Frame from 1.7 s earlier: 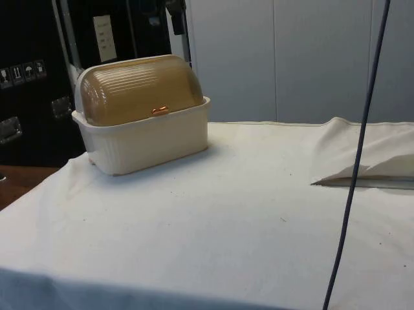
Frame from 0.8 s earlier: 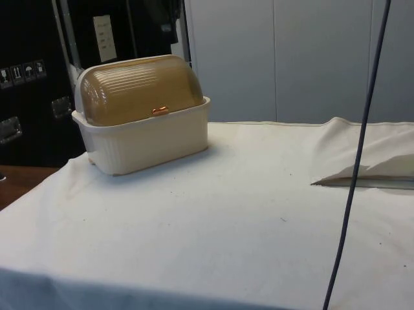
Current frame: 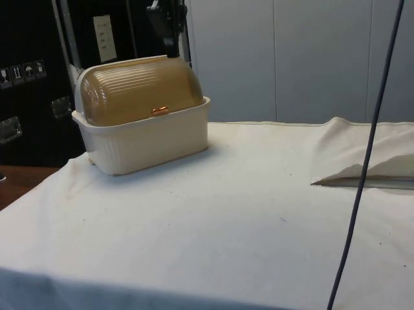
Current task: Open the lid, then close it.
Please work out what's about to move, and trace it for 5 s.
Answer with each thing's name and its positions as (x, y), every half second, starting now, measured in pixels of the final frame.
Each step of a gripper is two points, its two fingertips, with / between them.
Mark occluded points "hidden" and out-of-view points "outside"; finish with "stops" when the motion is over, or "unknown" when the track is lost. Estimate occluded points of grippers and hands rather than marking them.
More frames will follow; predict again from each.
black two-finger gripper: (171, 57)/(175, 57) (172, 70)/(176, 70) (172, 84)/(176, 84) (170, 94)/(174, 94) (167, 104)/(171, 105) (165, 114)/(169, 115) (167, 124)/(171, 125) (170, 127)/(174, 128) stops

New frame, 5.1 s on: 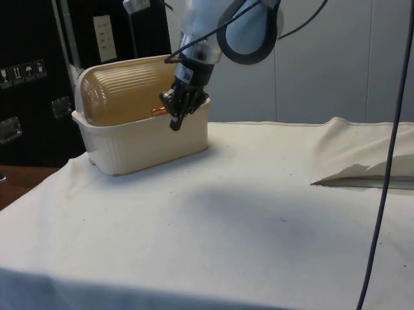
amber translucent lid: (142, 91) (142, 91) (142, 91) (142, 91) (142, 91) (142, 91) (142, 91) (141, 91) (140, 86) (139, 80) (138, 77)
black two-finger gripper: (173, 129)/(177, 130) (174, 128)/(177, 129) (175, 126)/(178, 127) (175, 125)/(178, 126) (169, 122)/(173, 123) (169, 118)/(172, 119) (168, 116)/(172, 117) (166, 116)/(169, 117) (160, 104)/(163, 105) (154, 89)/(157, 90) (148, 76)/(151, 77)

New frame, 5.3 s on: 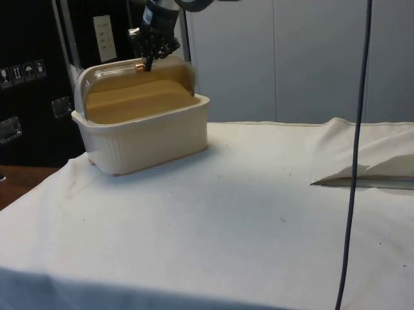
black two-finger gripper: (146, 70)/(149, 71) (142, 68)/(145, 70) (136, 61)/(139, 61) (137, 53)/(140, 53) (137, 45)/(140, 45) (137, 45)/(140, 45) (134, 52)/(137, 52) (130, 59)/(133, 59) (131, 61)/(134, 61) stops

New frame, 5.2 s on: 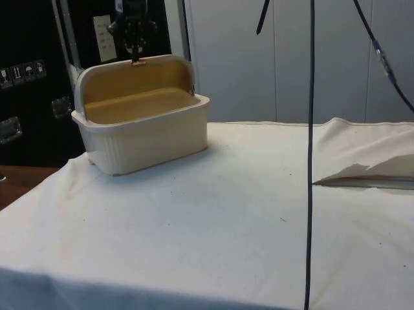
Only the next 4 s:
amber translucent lid: (136, 79) (137, 80) (139, 84) (141, 89) stops
black two-finger gripper: (134, 62)/(137, 62) (137, 68)/(140, 68) (141, 77)/(145, 77) (145, 86)/(149, 86) (148, 93)/(153, 93) (151, 97)/(156, 97) (156, 102)/(161, 101) (165, 108)/(170, 108) (171, 113)/(175, 112)

